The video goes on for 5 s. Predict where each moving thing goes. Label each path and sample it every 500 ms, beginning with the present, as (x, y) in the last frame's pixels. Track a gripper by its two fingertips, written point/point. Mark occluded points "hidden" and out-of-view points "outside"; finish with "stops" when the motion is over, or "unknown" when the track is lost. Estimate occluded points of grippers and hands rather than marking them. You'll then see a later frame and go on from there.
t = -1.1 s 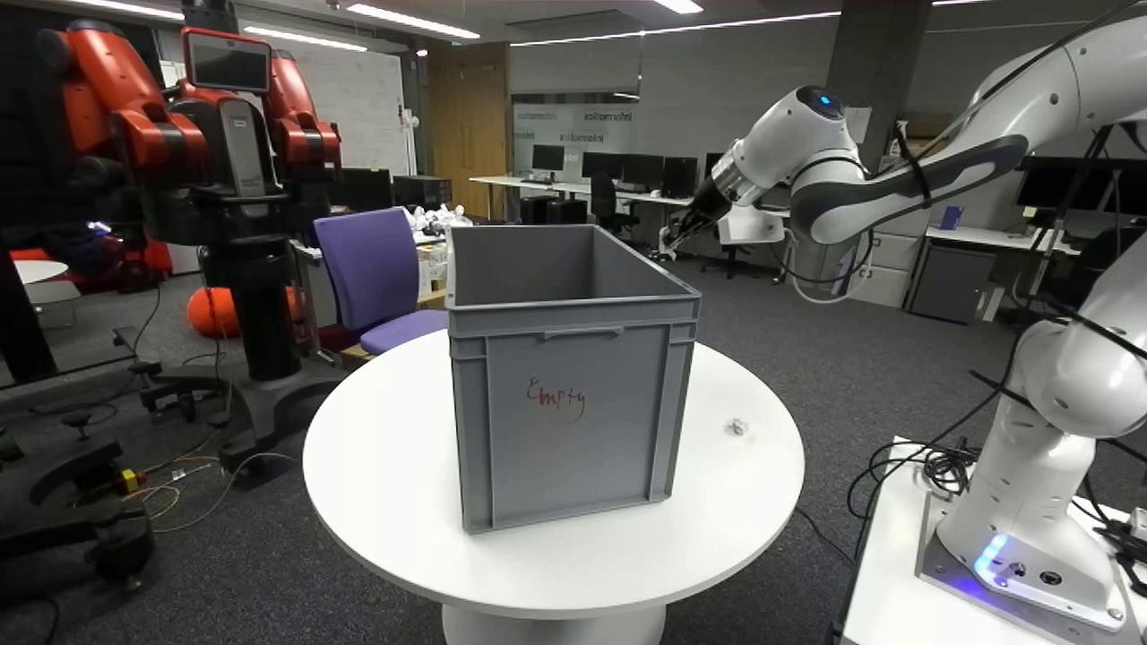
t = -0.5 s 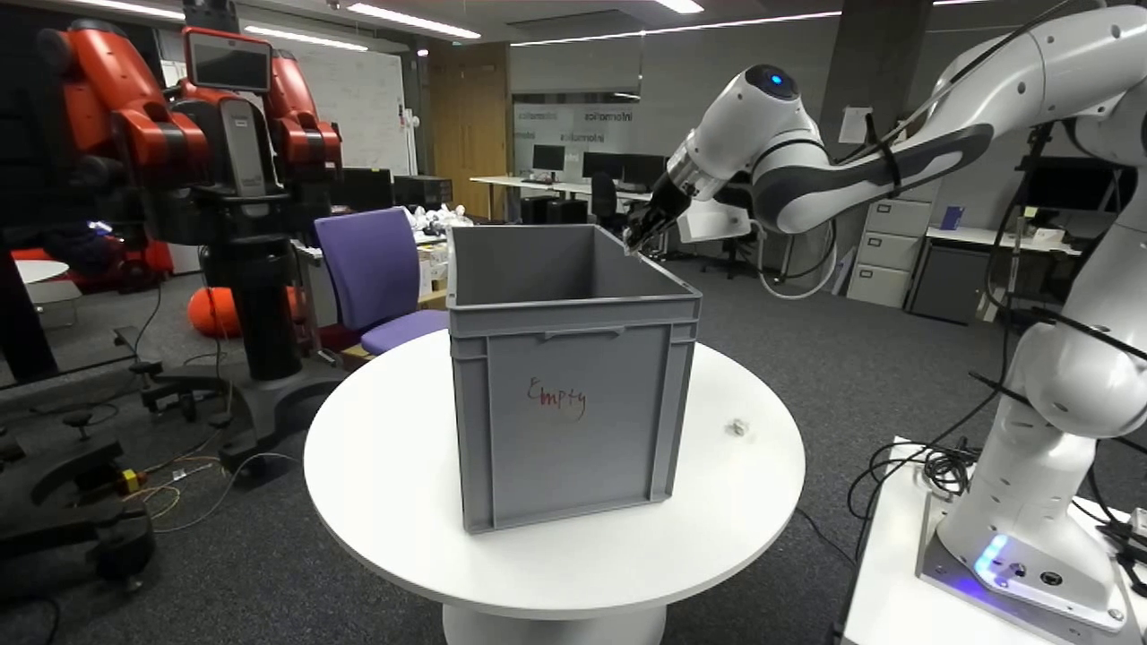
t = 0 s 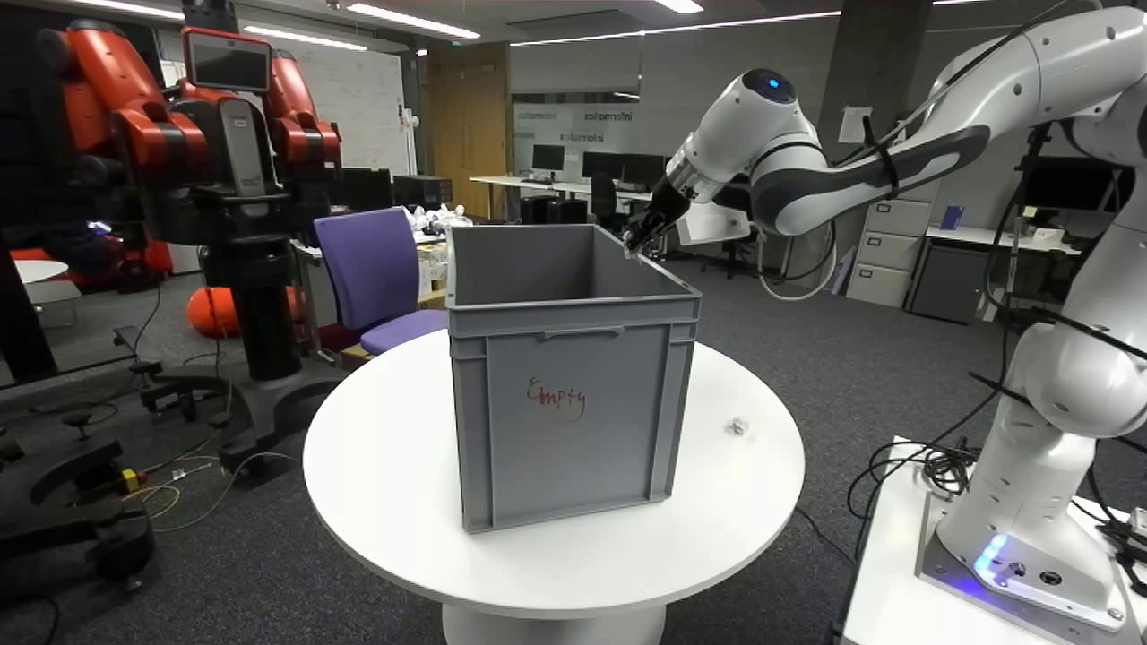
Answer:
gripper: (633, 247)/(630, 248) (636, 250)/(623, 252) (648, 247)/(616, 252) (678, 245)/(644, 249) (734, 270)/(702, 274) (756, 308)/(727, 315) (760, 347)/(738, 357) (756, 370)/(739, 382) (746, 394)/(731, 407) (742, 412)/(727, 427) (740, 422)/(732, 432)

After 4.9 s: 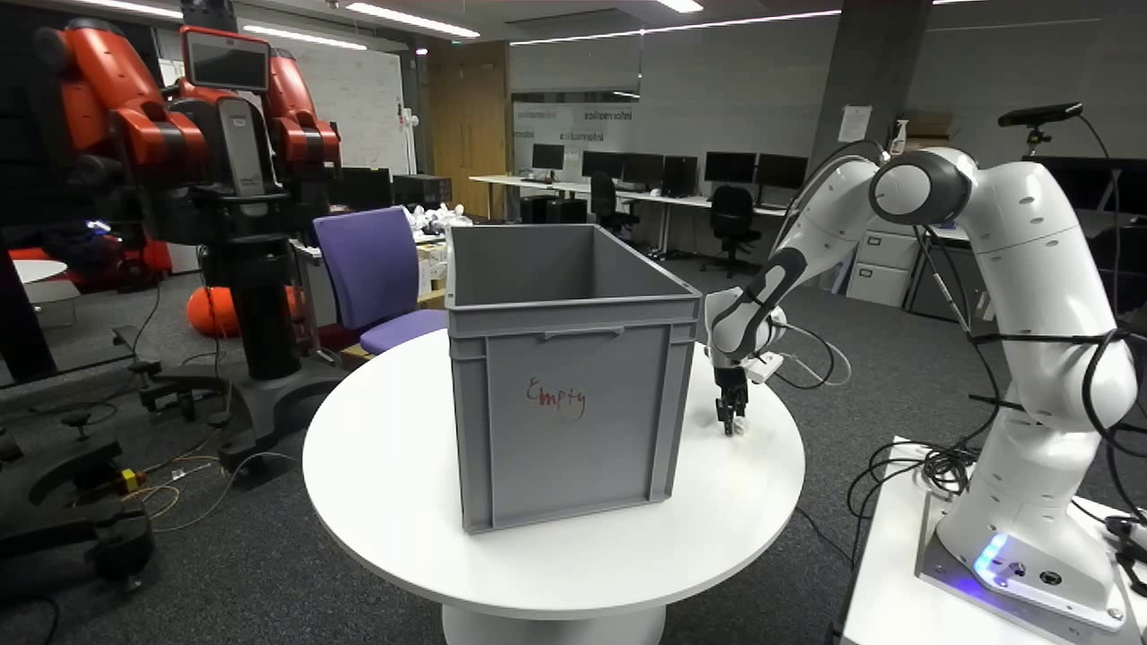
small crumpled silver wad: (737, 426) (735, 421) (722, 377) (704, 313) (687, 275) (672, 260) (663, 251) hidden hidden hidden hidden
gripper: (741, 422)/(731, 434) (737, 424)/(734, 427) (721, 388)/(720, 389) (695, 317)/(693, 318) (696, 255)/(693, 255) (679, 235)/(676, 235) (647, 246)/(644, 247) (636, 249)/(615, 252) (645, 239)/(609, 243) (679, 235)/(644, 237) (712, 276)/(681, 280)

